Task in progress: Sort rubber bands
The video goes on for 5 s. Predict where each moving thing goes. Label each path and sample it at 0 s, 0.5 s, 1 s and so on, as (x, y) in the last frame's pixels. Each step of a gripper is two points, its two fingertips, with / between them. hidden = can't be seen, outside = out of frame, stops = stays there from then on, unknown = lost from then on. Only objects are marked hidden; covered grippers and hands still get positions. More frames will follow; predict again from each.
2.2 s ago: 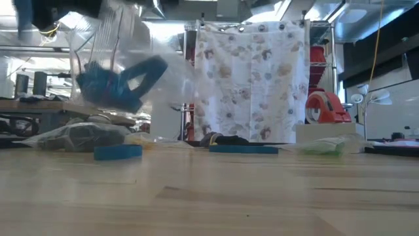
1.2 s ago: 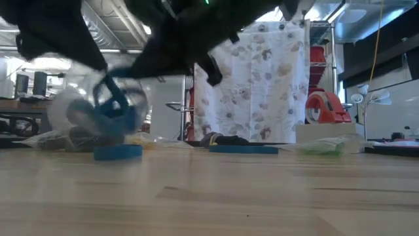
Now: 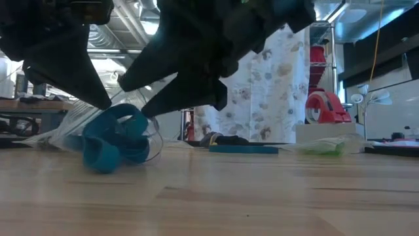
clear zip bag of blue bands: (105, 128) (108, 129) (108, 129) (107, 129) (110, 129) (109, 128) (108, 128) (107, 128) (105, 126) (103, 123) (79, 118)
wide blue rubber band: (113, 139) (109, 148) (97, 151) (80, 153) (110, 161) (116, 163) (116, 163) (126, 162) (133, 154) (137, 146) (153, 110)
robot's left gripper: (110, 106)/(110, 106) (113, 106)/(113, 106) (113, 106)/(113, 106) (113, 106)/(113, 106) (112, 105)/(112, 105) (111, 106)/(111, 106) (109, 108)/(109, 107) (110, 107)/(110, 107) (110, 107)/(110, 107) (110, 106)/(110, 106) (120, 89)/(120, 89)
robot's right gripper: (125, 87)/(144, 113) (103, 137)/(130, 142) (92, 157)/(119, 151) (69, 148)/(103, 144) (44, 106)/(87, 118) (90, 149)/(118, 141) (95, 171)/(116, 157) (123, 162)/(141, 147) (137, 174)/(152, 157) (140, 170)/(141, 169) (135, 85)/(135, 86)

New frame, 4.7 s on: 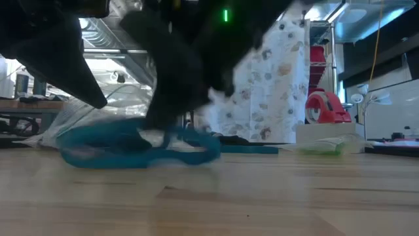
clear zip bag of blue bands: (102, 122) (72, 115) (75, 112) (83, 118) (59, 122) (67, 120) (78, 122) (76, 121) (72, 120) (69, 119) (107, 58)
wide blue rubber band: (139, 142) (151, 114) (130, 124) (102, 129) (101, 128) (104, 127) (105, 128) (105, 125) (105, 122) (105, 118) (87, 56)
robot's left gripper: (105, 106)/(105, 106) (133, 60)/(133, 60) (111, 72)/(111, 72) (91, 86)/(91, 86) (85, 96)/(85, 96) (88, 96)/(88, 96) (87, 96)/(87, 96) (93, 96)/(93, 96) (103, 96)/(103, 96) (116, 79)/(116, 79) (109, 16)/(109, 15)
robot's right gripper: (147, 132)/(148, 132) (125, 78)/(126, 78) (97, 91)/(98, 91) (105, 108)/(106, 108) (74, 95)/(103, 107) (92, 77)/(119, 92) (187, 141)/(197, 134) (160, 161)/(160, 161) (107, 111)/(107, 111) (119, 102)/(119, 102) (180, 27)/(180, 27)

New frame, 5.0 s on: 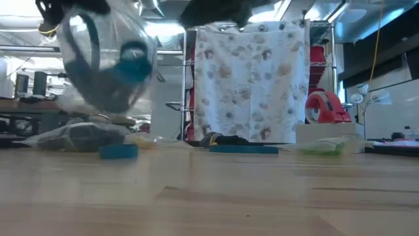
clear zip bag of blue bands: (107, 58) (93, 10) (85, 2) (77, 3) (70, 2) (69, 3) (69, 3) (68, 14) (66, 31) (58, 77) (62, 99)
wide blue rubber band: (87, 56) (88, 10) (84, 4) (73, 6) (63, 5) (61, 8) (61, 9) (56, 16) (49, 27) (39, 70) (42, 99)
wide blue rubber band: (118, 151) (118, 151) (118, 152) (115, 152) (110, 153) (112, 151) (119, 148) (134, 144) (153, 140) (177, 146) (190, 154)
robot's left gripper: (109, 16)/(109, 15) outside outside outside outside outside outside outside outside (73, 31)/(73, 31) (72, 54)/(72, 54)
robot's right gripper: (180, 27)/(180, 27) (187, 48)/(193, 55) (131, 107)/(148, 113) (121, 142)/(138, 150) (109, 141)/(127, 147) (105, 144)/(125, 147) (112, 157)/(130, 158) (121, 155)/(122, 155) (157, 111)/(158, 111) (208, 143)/(208, 143) (197, 125)/(204, 125)

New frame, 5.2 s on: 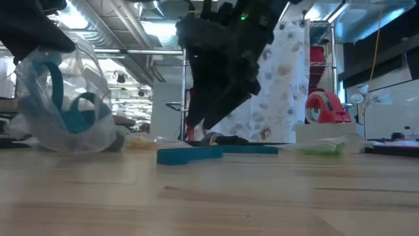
clear zip bag of blue bands: (64, 97) (65, 98) (69, 98) (69, 98) (65, 108) (73, 115) (71, 118) (73, 114) (60, 106) (55, 111) (62, 118)
wide blue rubber band: (43, 100) (44, 101) (46, 102) (46, 100) (47, 110) (71, 125) (75, 123) (75, 125) (58, 116) (52, 123) (58, 134)
wide blue rubber band: (190, 155) (190, 155) (190, 155) (191, 155) (185, 146) (133, 75) (102, 87) (96, 101) (85, 102) (73, 111) (71, 122)
robot's left gripper: (72, 49)/(72, 49) (70, 50)/(70, 50) (70, 50)/(70, 50) (71, 50)/(71, 50) (73, 62)/(73, 62) (85, 79)/(85, 79) (90, 73)/(90, 73) (93, 63)/(93, 63) (95, 50)/(95, 50) (98, 56)/(98, 56) (77, 80)/(77, 80)
robot's right gripper: (192, 124)/(206, 127) (209, 138)/(213, 131) (194, 159)/(187, 142) (194, 169)/(193, 167) (192, 146)/(192, 146) (129, 74)/(129, 74) (114, 92)/(114, 92) (106, 87)/(107, 88) (105, 85)/(106, 86) (85, 100)/(89, 104) (86, 79)/(108, 94)

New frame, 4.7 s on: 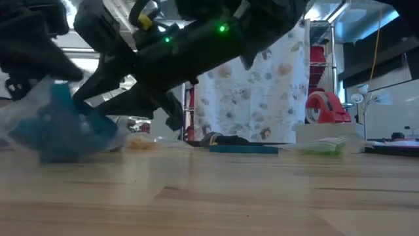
clear zip bag of blue bands: (58, 118) (64, 118) (64, 119) (64, 119) (64, 119) (64, 119) (64, 118) (64, 118) (64, 100) (64, 95) (63, 93)
wide blue rubber band: (56, 131) (60, 136) (60, 137) (60, 138) (60, 138) (60, 138) (60, 138) (59, 138) (56, 124) (57, 118) (57, 115)
wide blue rubber band: (69, 118) (73, 125) (76, 128) (75, 129) (75, 130) (75, 130) (78, 130) (83, 130) (91, 103) (94, 96) (90, 98)
wide blue rubber band: (244, 149) (244, 149) (244, 149) (244, 149) (244, 149) (244, 148) (204, 119) (136, 72) (106, 52) (88, 40) (102, 60)
clear bag of green bands: (322, 146) (322, 146) (322, 146) (322, 146) (322, 146) (323, 146) (328, 146) (336, 147) stops
robot's left gripper: (82, 77)/(82, 77) (78, 81)/(78, 81) (79, 81)/(79, 81) (75, 81)/(75, 81) (75, 82)/(75, 82) (76, 82)/(76, 82) (76, 81)/(76, 81) (83, 76)/(83, 76) (91, 43)/(91, 43) (91, 37)/(91, 37) (93, 29)/(93, 29)
robot's right gripper: (79, 96)/(95, 109) (112, 76)/(131, 86) (223, 130)/(229, 126) (240, 145)/(243, 141) (239, 161)/(241, 155) (240, 161)/(240, 160) (230, 131)/(230, 131) (144, 40)/(144, 41) outside (122, 17)/(122, 17) (98, 61)/(99, 61)

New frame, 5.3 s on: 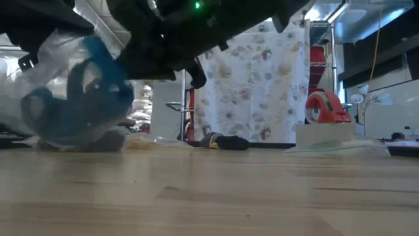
clear zip bag of blue bands: (64, 93) (70, 126) (73, 132) (73, 132) (73, 132) (73, 132) (68, 128) (70, 114) (73, 99) (70, 106) (65, 111)
wide blue rubber band: (60, 117) (79, 140) (79, 147) (76, 147) (75, 147) (75, 147) (57, 149) (63, 137) (79, 123) (66, 130) (67, 140)
wide blue rubber band: (94, 96) (106, 133) (100, 143) (96, 144) (95, 144) (95, 144) (86, 143) (98, 131) (112, 108) (101, 111) (98, 123)
wide blue rubber band: (108, 73) (134, 117) (127, 134) (110, 141) (98, 144) (90, 145) (112, 137) (122, 103) (129, 78) (121, 80) (115, 88)
robot's left gripper: (88, 30)/(88, 30) (112, 96)/(112, 96) (108, 119)/(108, 119) (101, 116)/(101, 116) (101, 116)/(101, 116) (105, 116)/(105, 116) (87, 117)/(87, 117) (107, 59)/(107, 59) (114, 36)/(114, 36) (111, 36)/(111, 36) (102, 51)/(102, 51)
robot's right gripper: (111, 75)/(111, 75) (119, 110)/(120, 110) (119, 117)/(130, 121) (167, 84)/(174, 92) (143, 167)/(149, 153) (131, 162)/(135, 145) (145, 148)/(145, 147) (115, 80)/(115, 80) (99, 64)/(99, 64) (95, 89)/(101, 94) (92, 88)/(113, 98)

